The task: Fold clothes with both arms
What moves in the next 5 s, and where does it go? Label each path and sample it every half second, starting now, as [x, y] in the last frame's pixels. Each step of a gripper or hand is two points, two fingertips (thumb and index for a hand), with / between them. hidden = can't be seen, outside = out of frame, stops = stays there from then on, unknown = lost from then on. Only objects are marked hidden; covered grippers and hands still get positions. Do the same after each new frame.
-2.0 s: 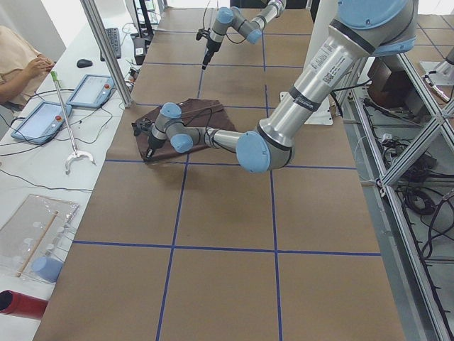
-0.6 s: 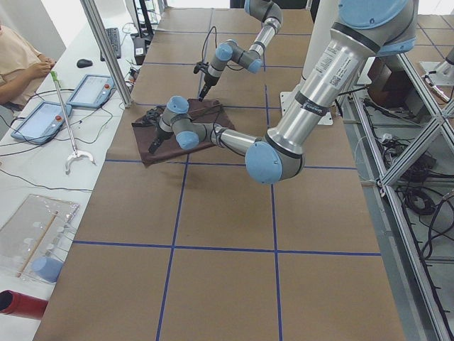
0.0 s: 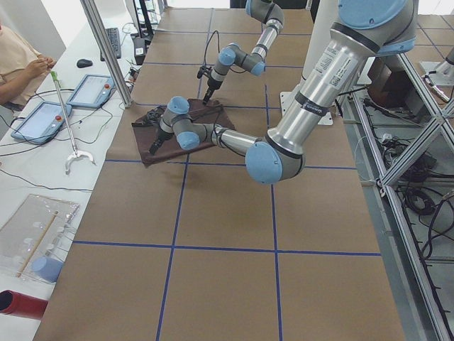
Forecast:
dark brown T-shirt: [184, 131] [184, 131] [184, 131] [184, 130] [194, 124] [210, 113] [221, 105] stops
robot's left gripper: [153, 153]/[162, 141] [153, 153]/[162, 142] [154, 153]/[164, 141] [156, 152]/[165, 140] [160, 148]/[168, 136] [163, 145]/[171, 133] [165, 145]/[173, 133] [167, 144]/[175, 132] [168, 145]/[176, 132] stops
robot's right gripper: [204, 104]/[207, 99] [205, 104]/[207, 100] [206, 101]/[206, 100] [207, 99]/[207, 98] [228, 88]/[228, 88] [245, 85]/[245, 85] [251, 86]/[252, 86] [256, 91]/[256, 85] [259, 95]/[254, 85] [260, 97]/[254, 88] [263, 99]/[258, 91]

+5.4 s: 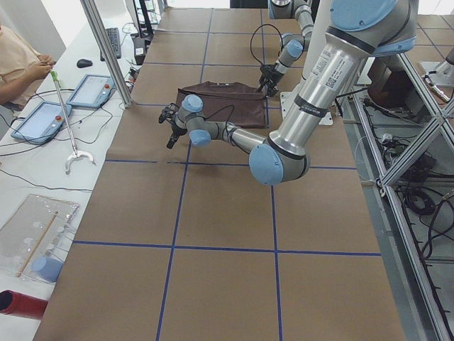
human hand on the left: [48, 65]/[52, 69] [48, 64]/[53, 68] [48, 63]/[53, 67] [48, 63]/[53, 67] [48, 63]/[53, 67] [47, 63]/[52, 67] [46, 62]/[50, 67] [49, 66]/[53, 71] [51, 71]/[55, 76] [53, 72]/[58, 77] [55, 72]/[60, 77]
robot's right gripper: [263, 99]/[259, 92] [260, 96]/[259, 95] [259, 95]/[259, 94] [259, 95]/[258, 94] [259, 95]/[258, 94] [259, 96]/[258, 94] [259, 95]/[258, 95] [256, 91]/[256, 90] [258, 86]/[258, 86] [264, 87]/[264, 86] [267, 83]/[266, 78]

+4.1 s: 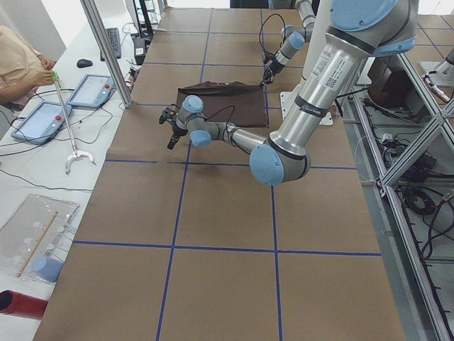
human hand on the left: [52, 72]/[56, 77] [53, 72]/[59, 77] [55, 72]/[60, 77] [55, 72]/[61, 77] [55, 72]/[61, 77] [55, 72]/[60, 76] [52, 70]/[57, 74] [49, 67]/[54, 71] [47, 65]/[52, 69] stops
robot's left gripper: [170, 148]/[178, 136] [170, 148]/[178, 135] [175, 139]/[182, 125] [206, 124]/[210, 109] [243, 120]/[241, 104] [261, 123]/[257, 114] [267, 126]/[263, 117] [269, 127]/[265, 118] stops
robot's right gripper: [260, 86]/[260, 86] [265, 87]/[265, 86] [268, 80]/[267, 74] [265, 71]/[265, 67] [259, 66]/[260, 65] stops

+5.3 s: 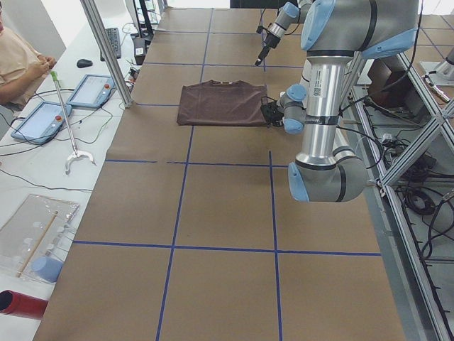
human hand on the right: [50, 60]/[55, 65] [50, 60]/[55, 65] [50, 60]/[55, 65] [49, 58]/[54, 64] [47, 55]/[51, 61] [46, 52]/[49, 59] [49, 56]/[53, 63] stops
robot's right gripper: [256, 66]/[258, 64] [256, 66]/[258, 64] [256, 66]/[258, 64] [256, 66]/[258, 64] [256, 66]/[258, 65] [254, 71]/[259, 69] [254, 80]/[259, 76] [254, 85]/[259, 81] [257, 88]/[261, 83] stops

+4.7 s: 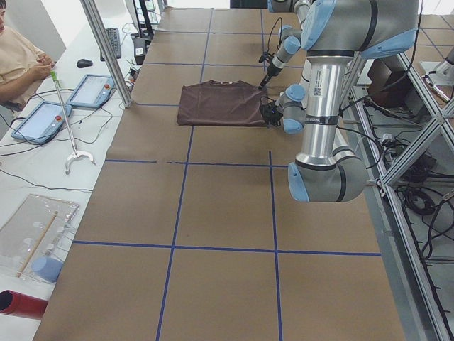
dark brown T-shirt: [223, 104] [223, 104] [223, 104] [223, 104] [223, 104] [223, 104] [223, 104] [224, 103] [231, 101] stops
robot's left gripper: [267, 122]/[267, 121] [267, 122]/[267, 121] [267, 122]/[267, 121] [267, 121]/[267, 121] [267, 121]/[267, 121] [267, 121]/[267, 121] [267, 121]/[267, 121] [267, 119]/[266, 118] [273, 100]/[273, 100] [277, 88]/[277, 88] [254, 92]/[254, 92]
robot's right gripper: [260, 89]/[263, 85] [260, 89]/[263, 85] [260, 89]/[262, 86] [260, 90]/[263, 86] [260, 90]/[263, 87] [260, 90]/[262, 87] [260, 89]/[261, 88] [259, 88]/[260, 87] [261, 73]/[261, 72] [265, 62]/[265, 62] [249, 67]/[249, 66]

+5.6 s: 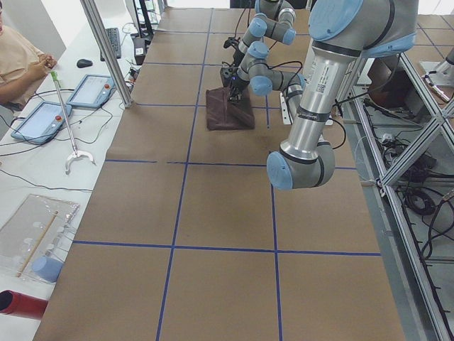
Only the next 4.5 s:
robot's left gripper: [230, 100]/[230, 100] [217, 114]/[217, 114] [212, 121]/[212, 121] [208, 120]/[208, 119] [205, 121]/[205, 115] [204, 122]/[206, 108] [205, 123]/[207, 108] [205, 123]/[207, 109] [208, 126]/[209, 112] [208, 128]/[209, 115]
robot's right gripper: [228, 78]/[228, 77] [221, 82]/[221, 82] [217, 88]/[217, 87] [214, 86]/[214, 86] [211, 86]/[213, 84] [211, 91]/[217, 83] [207, 96]/[212, 86] [197, 88]/[201, 77] [191, 76]/[195, 66] [192, 74]/[195, 65]

